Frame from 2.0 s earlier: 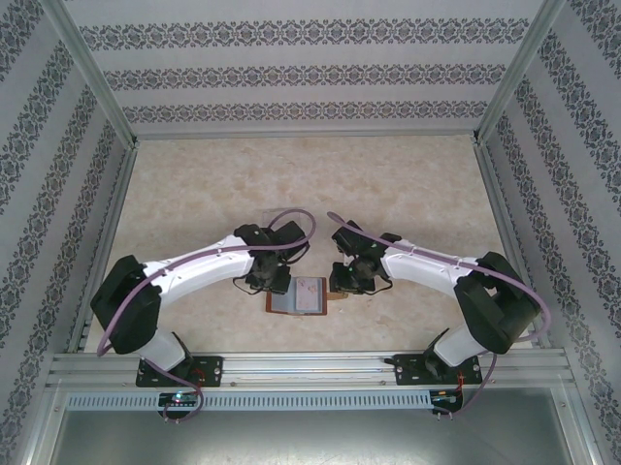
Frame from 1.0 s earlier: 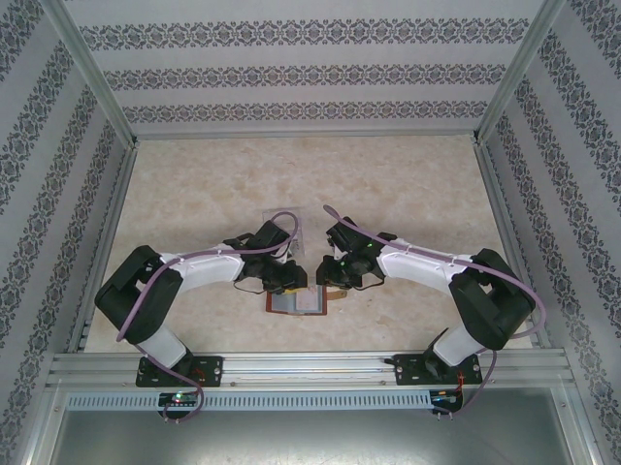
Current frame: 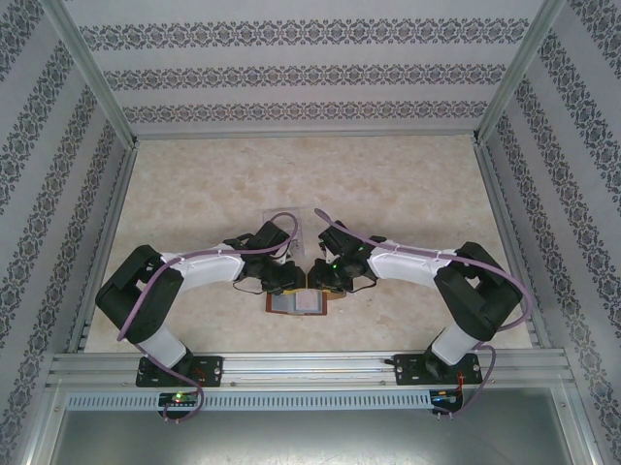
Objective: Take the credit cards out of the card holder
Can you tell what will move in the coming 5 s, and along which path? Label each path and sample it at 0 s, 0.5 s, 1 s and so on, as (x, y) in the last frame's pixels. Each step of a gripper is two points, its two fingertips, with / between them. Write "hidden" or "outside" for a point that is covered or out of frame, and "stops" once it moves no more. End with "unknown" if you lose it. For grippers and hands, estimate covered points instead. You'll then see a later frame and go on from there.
pink credit card: (307, 294) (307, 294) (303, 294) (303, 294) (303, 294) (303, 294) (303, 294) (301, 292) (296, 291) (287, 291) (287, 291)
robot's left gripper: (297, 290)/(305, 288) (296, 289)/(304, 287) (290, 291)/(298, 289) (290, 283)/(299, 281) (284, 285)/(293, 283) (287, 291)/(295, 289) (292, 292)/(298, 291) (295, 292)/(297, 291) (287, 288)/(288, 288) (281, 287)/(282, 286) (279, 286)/(279, 286)

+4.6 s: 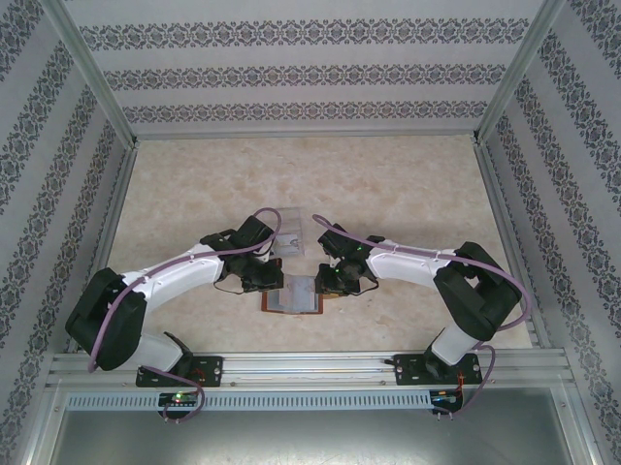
robot's left gripper: (281, 286)/(281, 286) (278, 286)/(279, 286) (283, 288)/(286, 287) (286, 292)/(291, 291) (288, 284)/(289, 284) (289, 272)/(290, 272) (284, 240)/(284, 240) (276, 218)/(277, 219) (277, 223)/(277, 223) (278, 232)/(278, 233) (278, 237)/(278, 239)
robot's right gripper: (320, 291)/(329, 292) (320, 291)/(329, 292) (320, 291)/(329, 292) (320, 291)/(329, 292) (322, 286)/(330, 288) (332, 278)/(340, 280) (339, 275)/(347, 277) (340, 275)/(348, 277) (343, 276)/(352, 277) stops

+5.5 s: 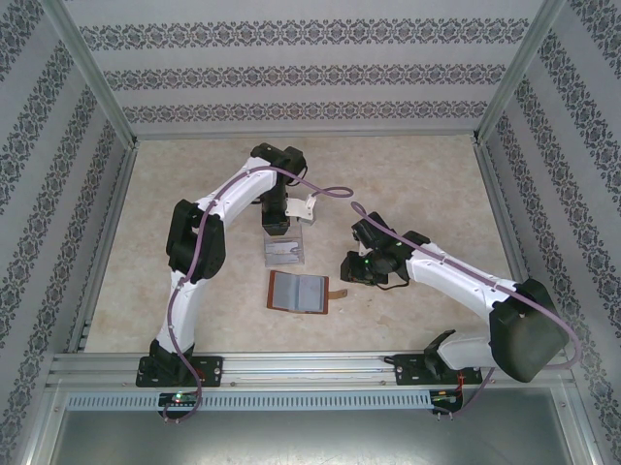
robot's left gripper: (277, 230)/(277, 235) (285, 231)/(285, 236) (286, 238)/(286, 242) (285, 237)/(285, 242) (286, 236)/(286, 243) (285, 241)/(286, 244) (286, 241)/(286, 242) (282, 236)/(282, 241) (279, 223)/(279, 228) (282, 214)/(284, 218) (279, 222)/(286, 225)
robot's right gripper: (345, 276)/(353, 278) (345, 276)/(354, 278) (345, 276)/(354, 278) (346, 276)/(354, 277) (346, 276)/(354, 277) (346, 277)/(355, 278) (346, 276)/(355, 278) (347, 276)/(355, 278) (347, 276)/(355, 278) (342, 278)/(351, 279) (329, 281)/(338, 282)

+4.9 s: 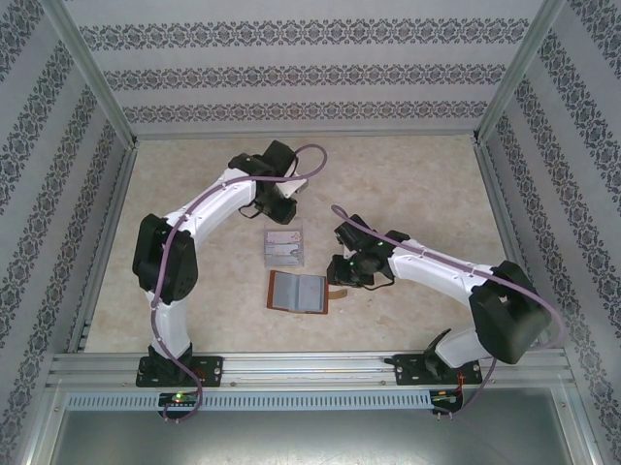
robot's left gripper: (282, 215)/(287, 218) (286, 231)/(293, 231) (306, 270)/(314, 270) (319, 290)/(326, 288) (312, 291)/(321, 290) (287, 287)/(299, 289) (276, 289)/(282, 291) (270, 295)/(278, 297) (288, 286)/(295, 287) (297, 294)/(304, 293) (299, 292)/(304, 290)
robot's right gripper: (331, 280)/(340, 281) (329, 285)/(338, 286) (336, 295)/(345, 296) (336, 295)/(345, 297) (336, 296)/(345, 297) (336, 295)/(344, 296) (334, 293)/(343, 294) (331, 288)/(340, 289) (322, 285)/(331, 286) stops

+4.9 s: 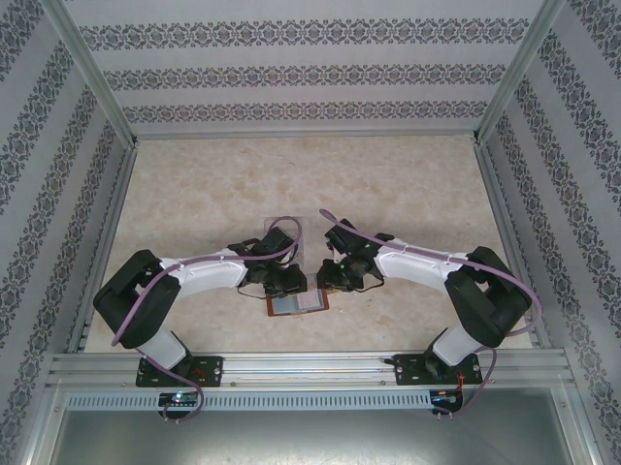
pink credit card: (307, 292) (306, 292) (305, 292) (304, 292) (303, 292) (303, 292) (302, 293) (300, 293) stops
robot's left gripper: (300, 292)/(305, 290) (295, 292)/(301, 291) (295, 292)/(301, 291) (296, 292)/(301, 291) (291, 293)/(300, 291) (289, 290)/(298, 288) (289, 292)/(296, 291) (291, 291)/(294, 290) (278, 295)/(279, 295) (283, 291)/(286, 291) (290, 290)/(293, 290)
robot's right gripper: (321, 286)/(330, 287) (320, 285)/(329, 286) (313, 284)/(321, 285) stops

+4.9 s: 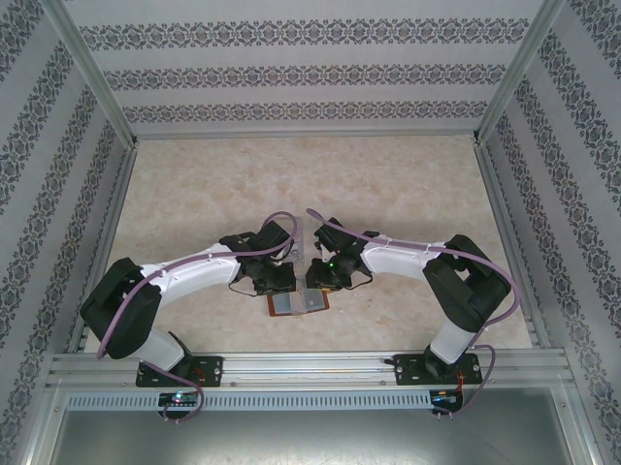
robot's left gripper: (289, 290)/(293, 290) (287, 288)/(288, 288) (283, 287)/(285, 286) (291, 291)/(294, 291) (291, 291)/(292, 291) (290, 276)/(291, 276) (284, 253)/(284, 253) (284, 236)/(284, 237) (283, 225)/(283, 226) (279, 232)/(279, 236) (278, 209)/(279, 217)
robot's right gripper: (310, 286)/(319, 287) (310, 286)/(319, 287) (310, 286)/(319, 287) (310, 286)/(318, 287) (312, 286)/(320, 287) (324, 273)/(332, 274) (339, 264)/(347, 266) (344, 263)/(352, 265) (349, 267)/(358, 269) (353, 272)/(362, 274) (347, 265)/(357, 268)

